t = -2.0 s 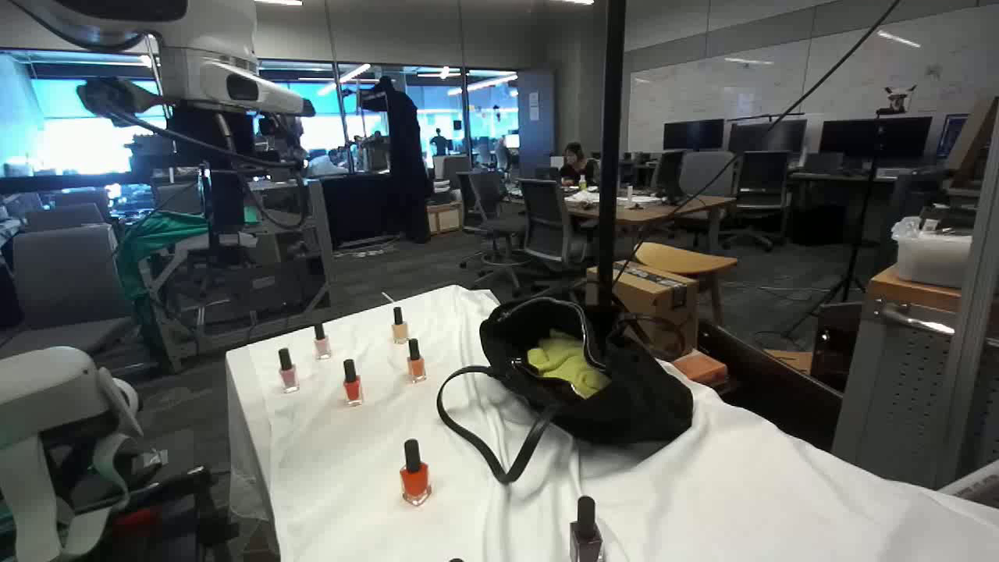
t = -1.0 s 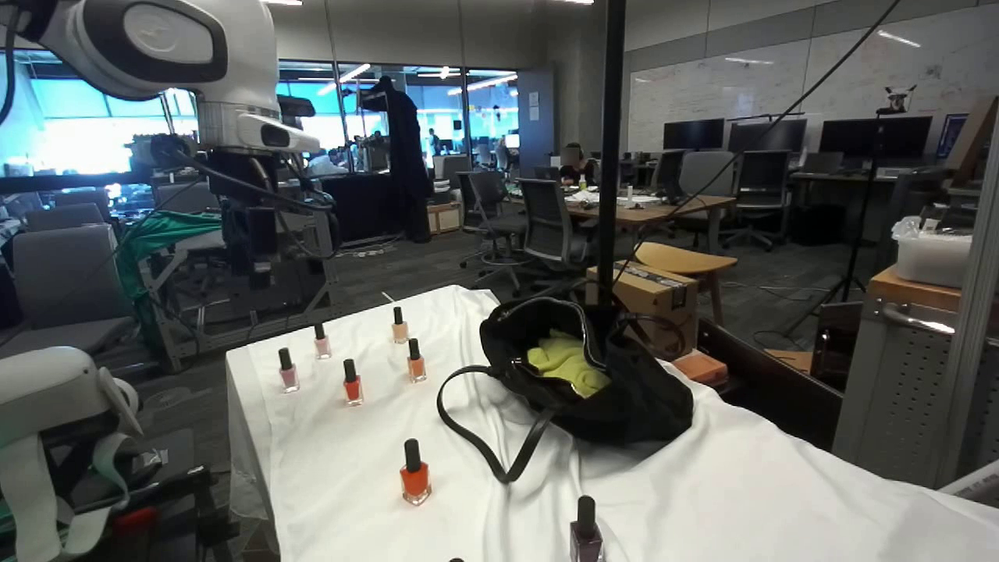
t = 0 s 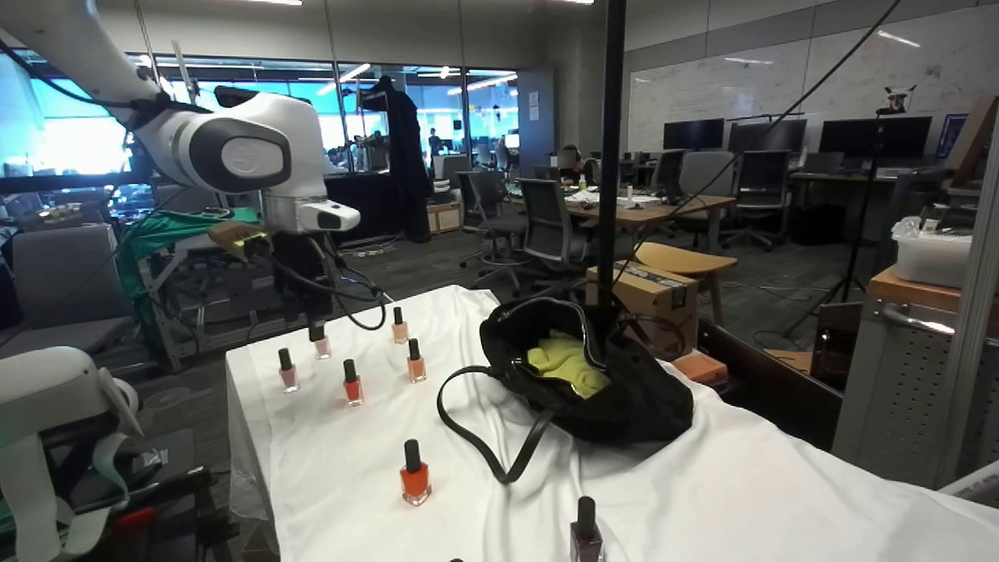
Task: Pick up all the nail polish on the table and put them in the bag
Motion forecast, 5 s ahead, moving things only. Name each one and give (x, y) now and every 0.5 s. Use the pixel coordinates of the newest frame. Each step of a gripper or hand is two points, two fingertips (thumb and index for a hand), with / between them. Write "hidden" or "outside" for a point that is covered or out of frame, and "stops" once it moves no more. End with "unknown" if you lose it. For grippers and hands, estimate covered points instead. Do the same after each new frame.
gripper: (317, 338)/(293, 321) (329, 352)/(309, 330) (344, 366)/(327, 343) (356, 381)/(339, 357) (361, 395)/(346, 370) (365, 405)/(351, 379) (366, 404)/(352, 379) (366, 404)/(351, 379) (365, 403)/(348, 380) (360, 403)/(346, 386) (355, 402)/(347, 393)

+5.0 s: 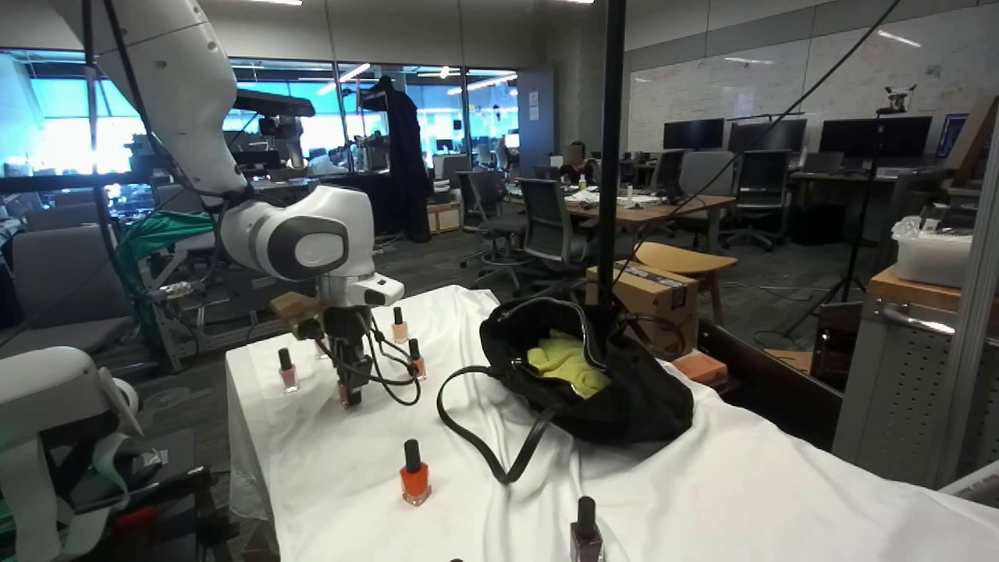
red nail polish bottle: (347, 382) (349, 369) (392, 326) (456, 301) (508, 306) (534, 318) (538, 356) (540, 372) stops
gripper: (355, 402)/(347, 393) (358, 391)/(349, 383) (400, 341)/(391, 335) (478, 306)/(468, 302) (530, 312)/(519, 309) (558, 326)/(542, 321) (555, 318)/(528, 313) (493, 299)/(470, 299) (420, 306)/(399, 303) (382, 329)/(363, 321) (386, 353)/(366, 340)

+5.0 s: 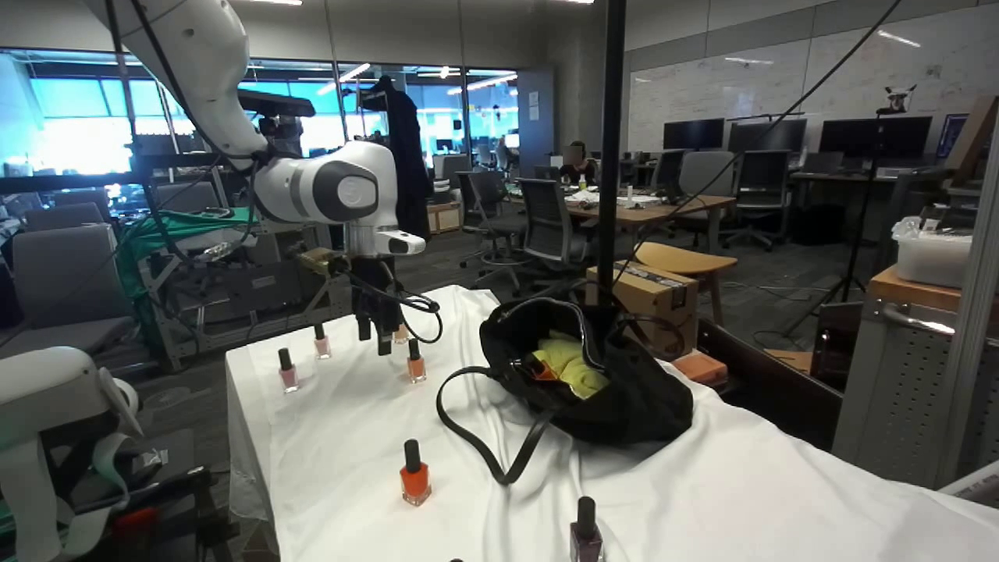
orange nail polish bottle: (415, 361) (415, 361) (415, 361) (415, 361) (415, 361) (415, 361) (414, 362) (414, 361) (425, 339) (468, 312) (517, 315)
gripper: (386, 353)/(366, 340) (403, 364)/(381, 349) (413, 366)/(391, 350) (422, 373)/(400, 357) (423, 379)/(401, 362) (424, 379)/(402, 362) (421, 380)/(409, 370) (420, 380)/(410, 373) (433, 356)/(422, 349) (480, 325)/(468, 321) (526, 328)/(513, 324)

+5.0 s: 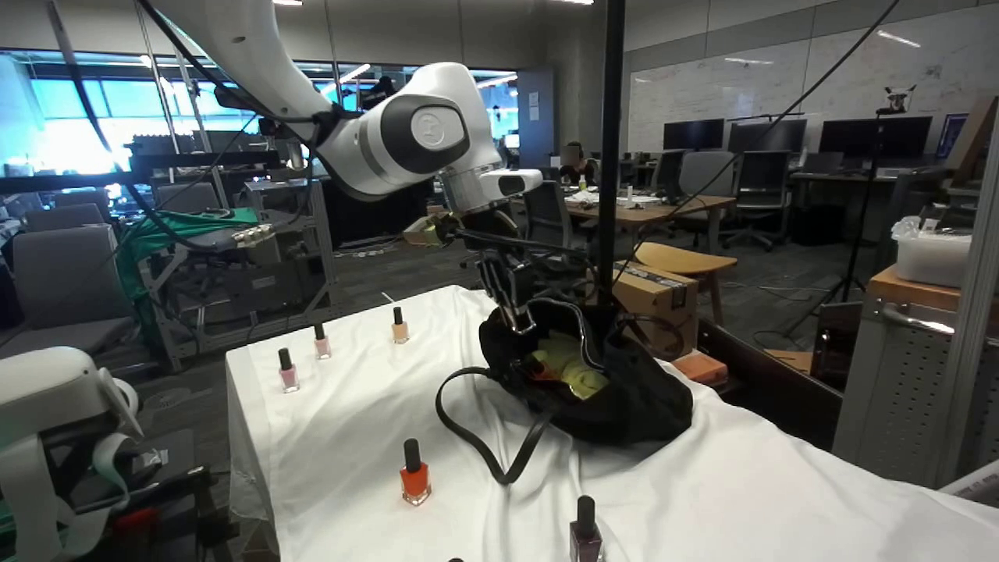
orange nail polish bottle: (517, 315) (539, 330) (562, 345) (573, 365) (576, 385) stops
gripper: (526, 328)/(513, 324) (550, 348)/(537, 343) (575, 363)/(563, 357) (583, 368)/(567, 359) (580, 362)/(554, 348) (525, 346)/(503, 336) (430, 332)/(411, 326) (377, 329)/(358, 323) (388, 323)/(367, 317) (406, 326)/(380, 318) (407, 326)/(377, 318)

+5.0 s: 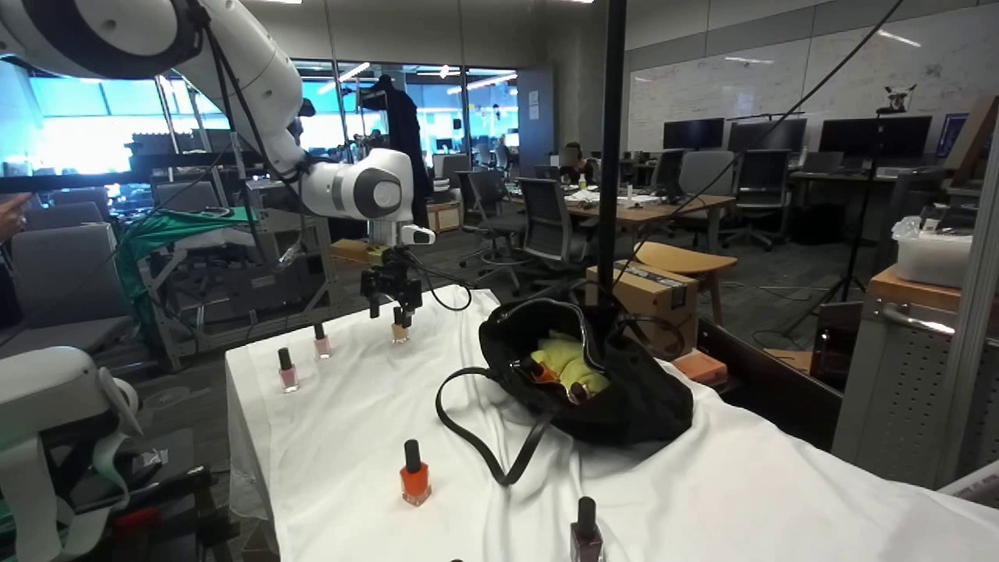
pale peach nail polish bottle: (400, 326) (400, 326) (400, 326) (400, 326) (400, 326) (400, 326) (399, 326) (400, 325) (412, 315) (439, 299) (481, 291)
human hand: (5, 198)/(30, 195) (6, 204)/(33, 201) (8, 209)/(37, 207) (9, 214)/(40, 213) (7, 218)/(38, 217) (6, 221)/(35, 220) (5, 217)/(29, 220) (5, 209)/(23, 215) outside outside outside
gripper: (407, 326)/(377, 318) (403, 326)/(371, 319) (406, 328)/(373, 321) (411, 331)/(378, 324) (414, 336)/(380, 329) (415, 336)/(382, 330) (411, 339)/(387, 334) (409, 339)/(395, 336) (421, 329)/(407, 326) (445, 308)/(433, 305) (494, 300)/(481, 297)

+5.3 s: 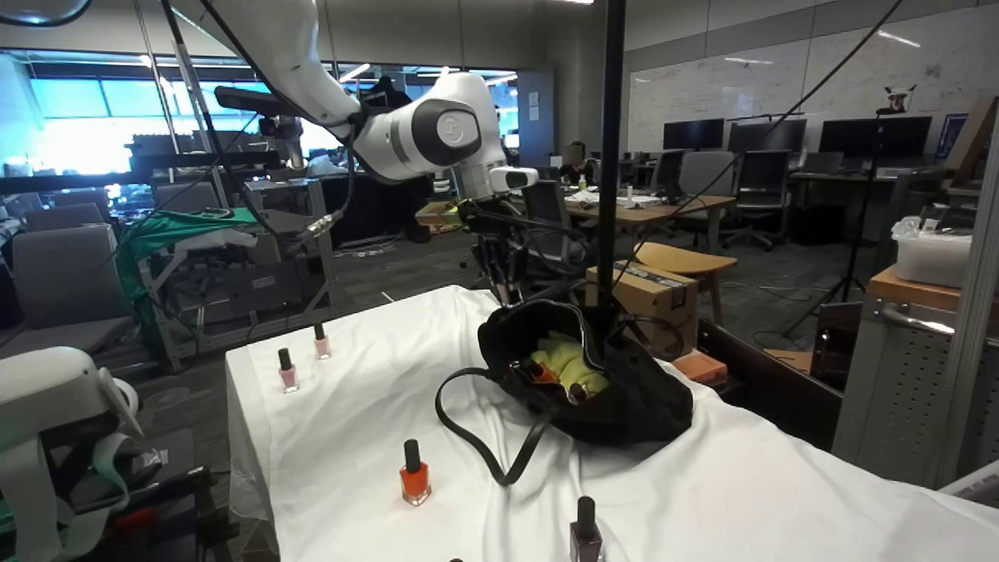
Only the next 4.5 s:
pale peach nail polish bottle: (504, 287) (523, 300) (542, 312) hidden hidden hidden hidden hidden hidden hidden
gripper: (517, 303)/(504, 300) (545, 310)/(531, 307) (559, 325)/(545, 320) (570, 334)/(556, 329) (583, 334)/(556, 324) (585, 322)/(555, 311) (574, 318)/(547, 304) (590, 376)/(566, 347) (589, 447)/(569, 399) (594, 505)/(570, 444)

